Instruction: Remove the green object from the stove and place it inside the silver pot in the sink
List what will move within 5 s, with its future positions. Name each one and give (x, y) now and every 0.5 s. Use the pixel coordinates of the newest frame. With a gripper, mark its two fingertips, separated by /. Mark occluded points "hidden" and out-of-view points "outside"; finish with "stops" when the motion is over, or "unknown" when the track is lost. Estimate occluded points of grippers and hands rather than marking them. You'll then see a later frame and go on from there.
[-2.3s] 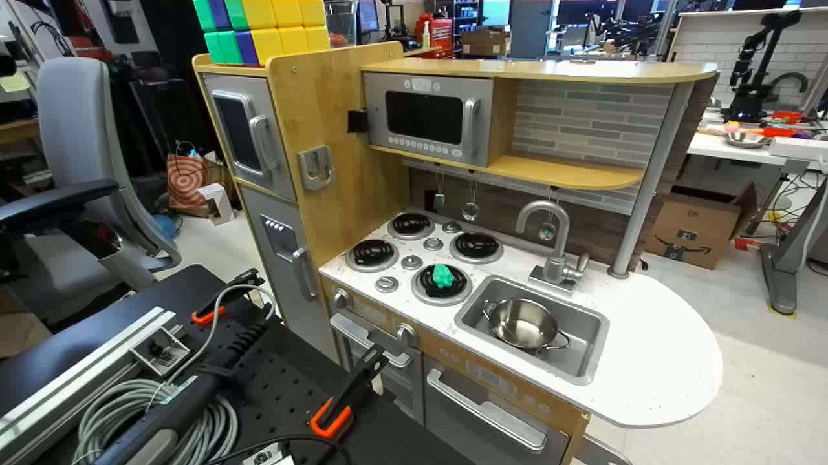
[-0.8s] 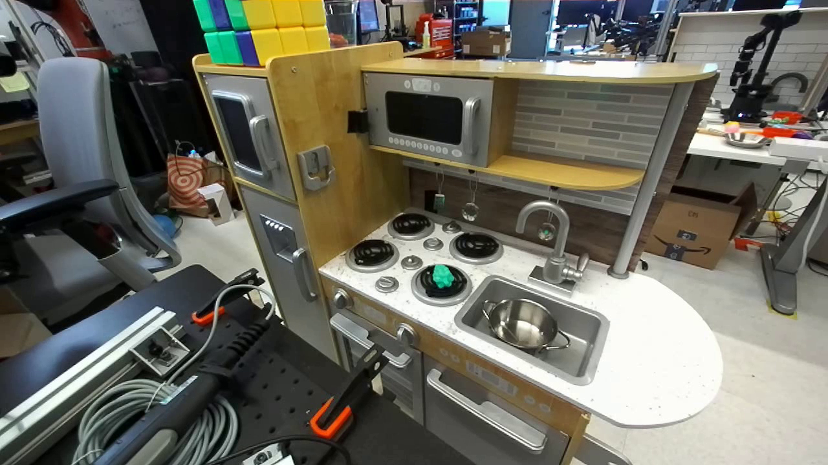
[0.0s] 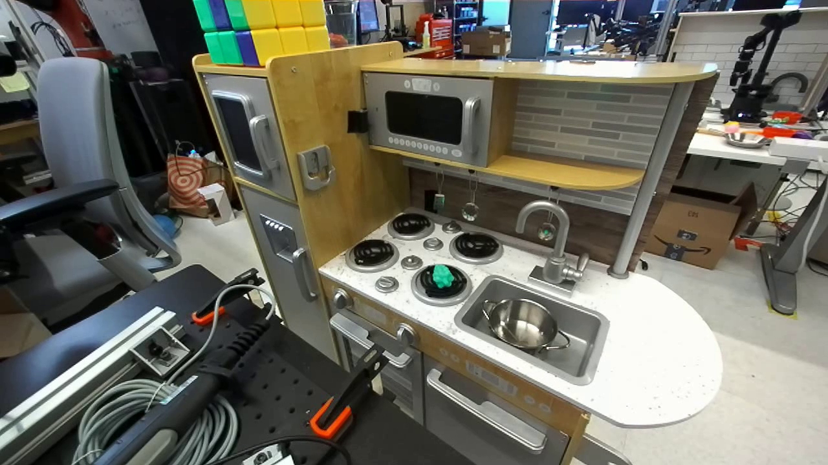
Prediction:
gripper: outside outside outside outside (427, 6)/(341, 5) (448, 65)/(380, 48) (456, 77)/(391, 62) (452, 99)/(376, 91) (448, 101)/(372, 97) (461, 120)/(395, 118) (493, 162)/(434, 160)

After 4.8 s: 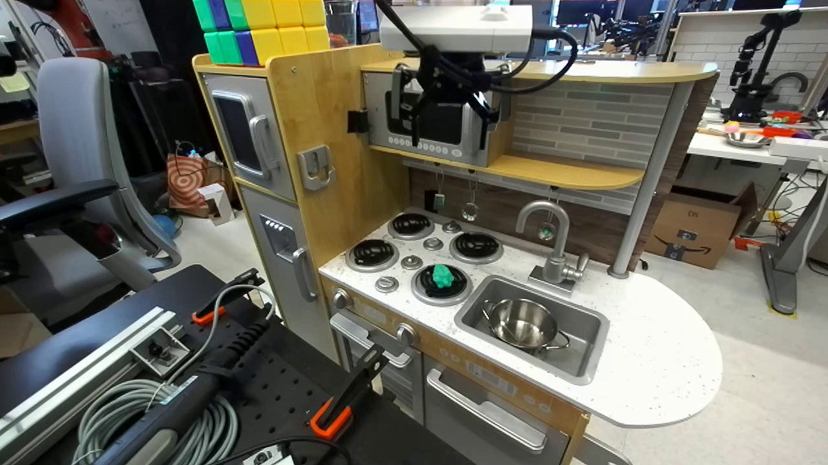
gripper: (481, 147)/(420, 145) (501, 179)/(442, 180) (504, 176)/(446, 179) (485, 210)/(431, 209) (483, 247)/(437, 243) (484, 252)/(442, 254) (491, 252)/(449, 262) (491, 251)/(450, 264) (480, 253)/(439, 264) (466, 258)/(426, 267) (465, 257)/(424, 266)

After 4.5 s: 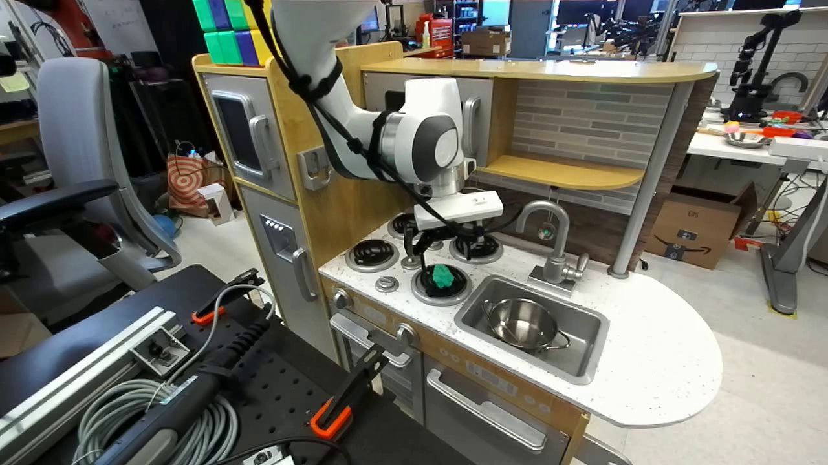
green toy grapes: (442, 276) (442, 276) (442, 276) (443, 276) (447, 274) (459, 278) (491, 296) (509, 302) (512, 302) (515, 315) (519, 328)
gripper: (466, 258)/(426, 267) (464, 257)/(424, 266) (456, 258)/(417, 266) (467, 271)/(428, 276) (461, 279)/(436, 281) (471, 278)/(451, 279) (521, 304)/(497, 301) (518, 316)/(493, 310) (524, 311)/(502, 303) (534, 314)/(499, 301) (538, 303)/(494, 289)

